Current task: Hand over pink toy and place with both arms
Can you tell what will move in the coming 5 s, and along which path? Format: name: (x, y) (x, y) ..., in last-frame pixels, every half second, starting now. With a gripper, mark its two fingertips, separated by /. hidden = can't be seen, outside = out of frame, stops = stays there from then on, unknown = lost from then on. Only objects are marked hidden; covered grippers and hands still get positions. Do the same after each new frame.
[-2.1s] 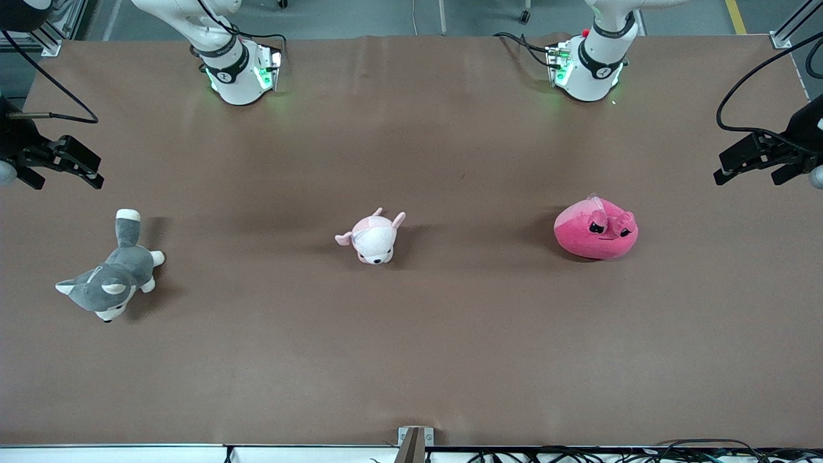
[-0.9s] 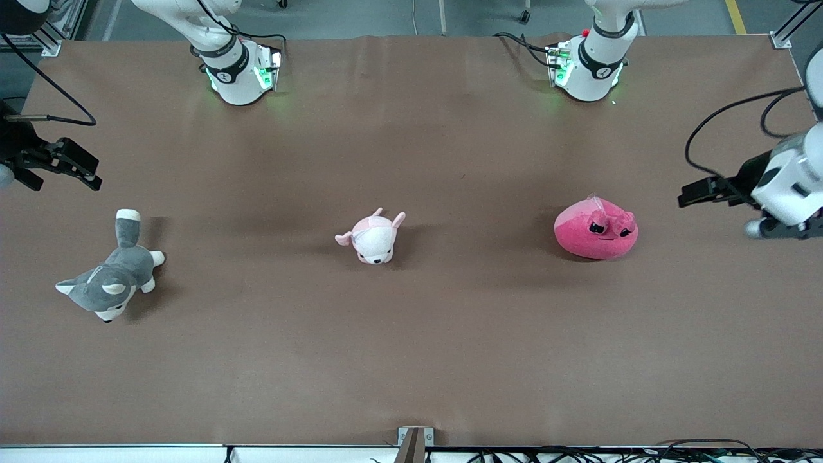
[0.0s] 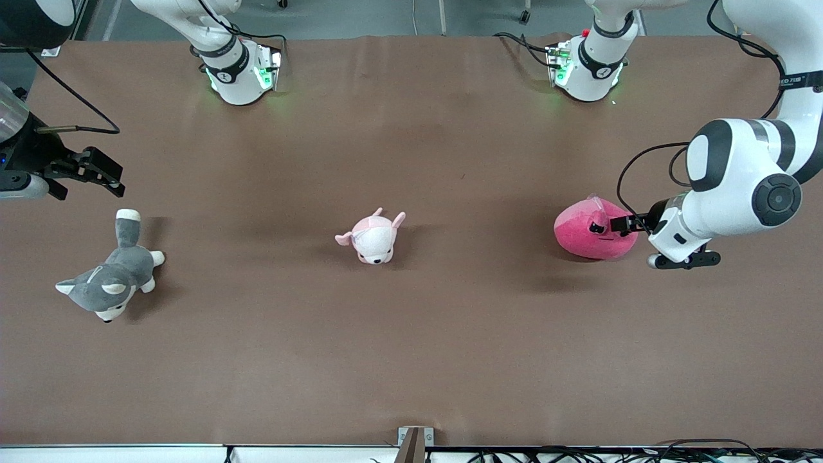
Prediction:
bright pink round plush toy: (595, 229) (600, 233) (594, 233) (565, 221) (500, 204) (390, 185) (331, 177) (327, 177) stops
robot's left gripper: (614, 227)/(651, 224) (620, 227)/(639, 225) (627, 232)/(630, 231) (599, 208)/(603, 208) (514, 169)/(518, 169) (377, 154)/(381, 153) (318, 147)/(321, 147) stops
robot's right gripper: (67, 196)/(120, 193) (84, 216)/(134, 213) (112, 208)/(157, 203) (148, 198)/(179, 191) (170, 197)/(198, 189) (173, 197)/(197, 190) (199, 186)/(221, 177) (232, 166)/(255, 156) (251, 156)/(275, 144) (270, 150)/(294, 138) (268, 156)/(292, 145)

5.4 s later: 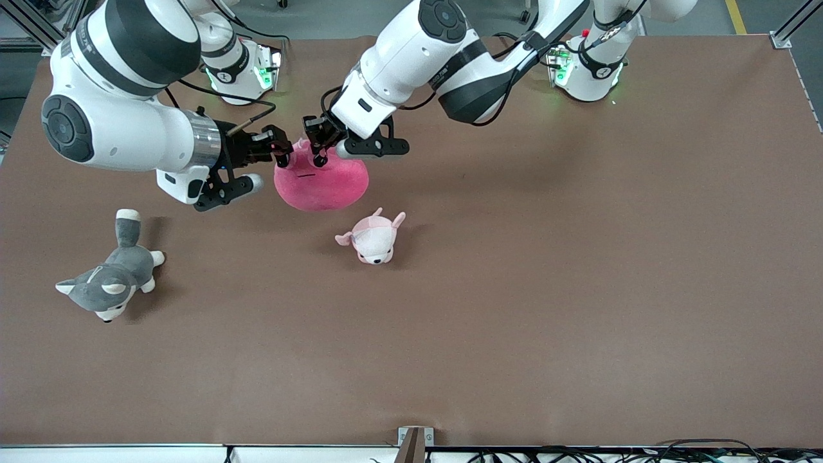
bright pink round plush toy: (321, 177) (319, 178) (297, 186) (282, 207) (252, 254) (244, 272) (243, 273) (237, 279) stops
robot's left gripper: (313, 149)/(316, 149) (313, 149)/(316, 149) (304, 148)/(330, 150) (342, 150)/(388, 151) (461, 131)/(513, 130) (592, 149)/(646, 148) (669, 169)/(723, 172) (690, 172)/(745, 172) (699, 172)/(756, 172) (719, 176)/(775, 173) (718, 176)/(774, 174)
robot's right gripper: (271, 155)/(291, 146) (281, 151)/(284, 150) (280, 152)/(283, 150) (227, 177)/(230, 176) (205, 241)/(207, 240) (217, 257)/(219, 256) (218, 258)/(220, 256) (178, 276)/(199, 265) (106, 250)/(144, 245) (22, 210)/(70, 211) (15, 200)/(67, 202)

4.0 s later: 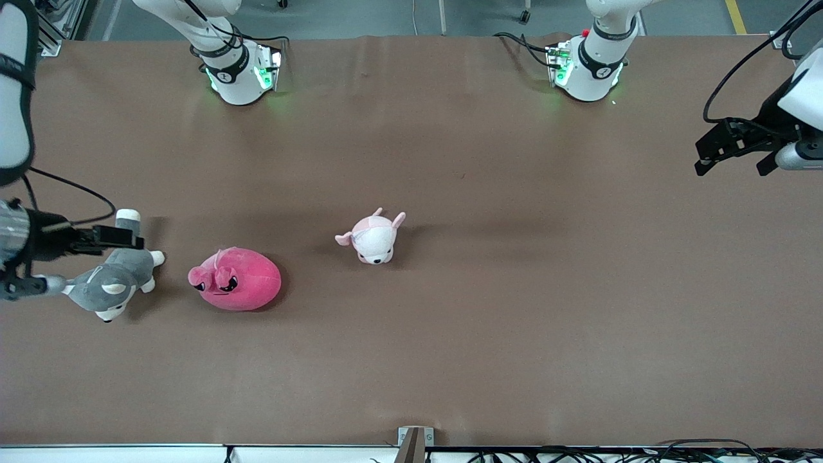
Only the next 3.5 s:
robot's left gripper: (699, 172)/(756, 172) (719, 176)/(775, 173) (718, 176)/(774, 174) (710, 175)/(766, 174) stops
robot's right gripper: (104, 250)/(142, 244) (21, 209)/(69, 211) (15, 200)/(67, 202) outside/(46, 201) (9, 189)/(63, 191) (22, 173)/(75, 174) stops

